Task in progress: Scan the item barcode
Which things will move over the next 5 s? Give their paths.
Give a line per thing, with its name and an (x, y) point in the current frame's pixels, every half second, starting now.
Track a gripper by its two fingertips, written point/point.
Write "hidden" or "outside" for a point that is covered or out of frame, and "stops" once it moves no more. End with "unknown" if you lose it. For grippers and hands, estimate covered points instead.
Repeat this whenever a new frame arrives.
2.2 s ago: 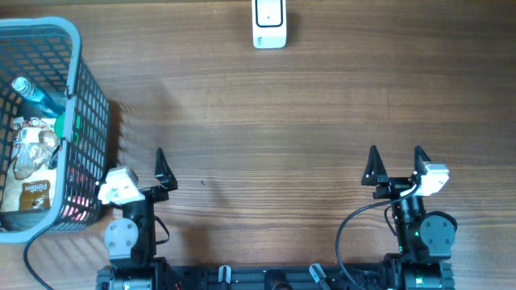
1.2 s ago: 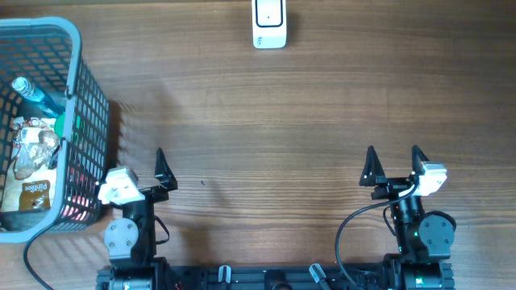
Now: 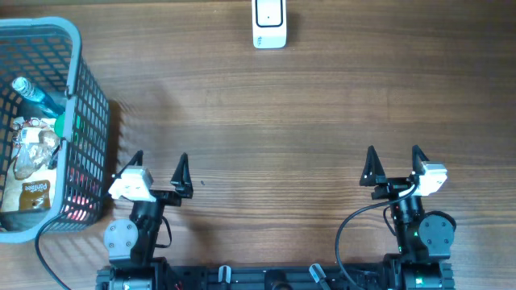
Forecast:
blue mouthwash bottle: (40, 98) (40, 98) (40, 98) (40, 98) (40, 98) (41, 97) (40, 95) (27, 84) (49, 71) (142, 82) (235, 93)
robot's left gripper: (143, 152)/(183, 154) (140, 118)/(181, 118) (35, 49)/(83, 25) outside/(2, 50) (18, 114)/(37, 78) (38, 95)/(50, 76) (37, 94)/(42, 87) outside (11, 52)/(16, 41) (178, 52)/(187, 48) (231, 72)/(240, 74)
robot's right gripper: (371, 147)/(412, 146) (371, 147)/(412, 146) (372, 146)/(411, 147) (367, 148)/(403, 150) stops

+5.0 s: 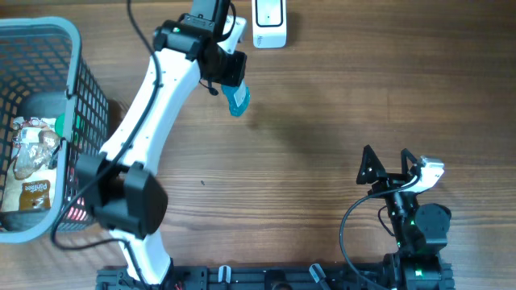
blue mouthwash bottle: (235, 93) (241, 109) (243, 114) stops
robot's left gripper: (231, 72)/(240, 74) (239, 84)/(246, 87) (235, 94)/(250, 106) (227, 79)/(255, 104) (224, 41)/(265, 67) outside (38, 155)/(56, 116) (65, 147)/(84, 112) (70, 147)/(87, 112) (74, 139)/(85, 115) (59, 127)/(71, 100)

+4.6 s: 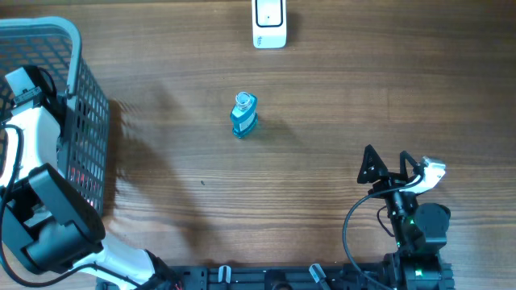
jar with green lid: hidden (75, 125) (75, 125) hidden hidden hidden (41, 89) (97, 70) (174, 89) (214, 103) (212, 101)
robot's left gripper: (74, 139)/(85, 115) (47, 124)/(59, 92) (63, 140)/(78, 103) (78, 134)/(91, 102) (81, 128)/(90, 107) (54, 139)/(60, 116) (10, 109)/(16, 81) (80, 73)/(92, 51) (169, 84)/(186, 67) (198, 99)/(218, 86) (193, 101)/(221, 84)

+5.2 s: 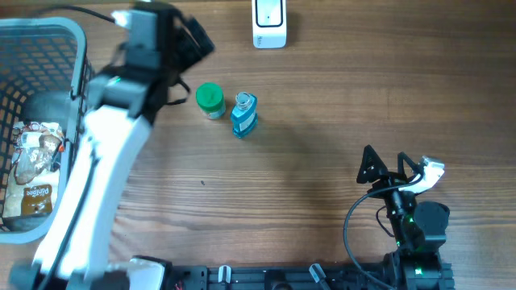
white and brown snack pouch: (34, 169) (34, 169) (34, 169) (33, 169) (33, 168) (31, 165) (19, 148) (12, 123) (68, 118) (177, 164) (173, 171)
robot's left gripper: (159, 55)/(197, 29) outside/(3, 86) (27, 153)/(59, 125) (43, 151)/(77, 128) (38, 167)/(67, 146) (51, 156)/(53, 156) (13, 113)/(13, 113) outside (44, 20)/(44, 20) (217, 25)/(217, 25) (170, 81)/(194, 77)

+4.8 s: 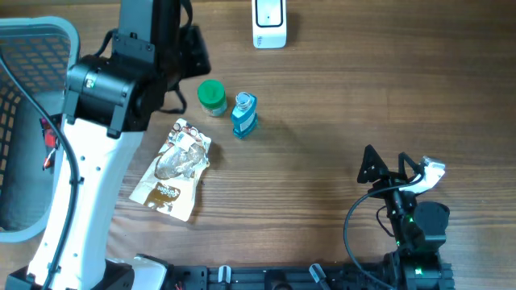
white and brown snack pouch: (173, 171) (173, 171) (175, 171) (179, 170) (188, 167) (193, 165) stops
robot's left gripper: (190, 46)/(190, 46) (175, 131)/(198, 128) (190, 146)/(216, 142) (205, 149)/(205, 149) (229, 142)/(229, 142) (229, 145)/(229, 145) (222, 133)/(222, 133) (170, 100)/(191, 94) (153, 99)/(198, 87) (167, 96)/(184, 91) (197, 115)/(197, 114)
robot's right gripper: (368, 147)/(400, 153) (368, 147)/(400, 153) (368, 147)/(400, 153) (369, 146)/(399, 154) (369, 146)/(399, 154) (369, 146)/(399, 154) (370, 145)/(397, 154) (356, 169)/(356, 169) (318, 224)/(318, 223) (320, 238)/(320, 238) (319, 229)/(319, 229)

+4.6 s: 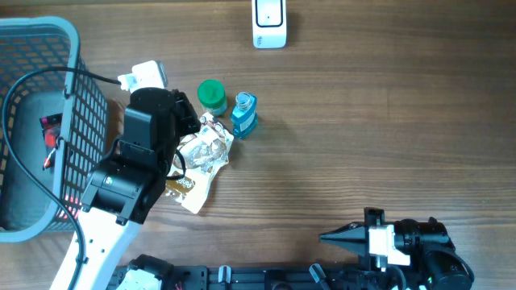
robot's left gripper: (175, 93)/(175, 93) (197, 126)/(197, 126) (200, 133)/(200, 133) (233, 126)/(233, 126) (243, 131)/(243, 131) (176, 68)/(197, 62) outside/(11, 48) outside/(36, 126) (42, 155)/(75, 148) (54, 148)/(54, 148) (11, 75)/(11, 75)
robot's right gripper: (320, 238)/(320, 238) (319, 228)/(319, 227) (318, 226)/(318, 226) (318, 246)/(317, 197) (318, 246)/(317, 197) (318, 239)/(319, 191) (320, 185)/(334, 167) (325, 176)/(344, 169) (328, 173)/(348, 166) stops

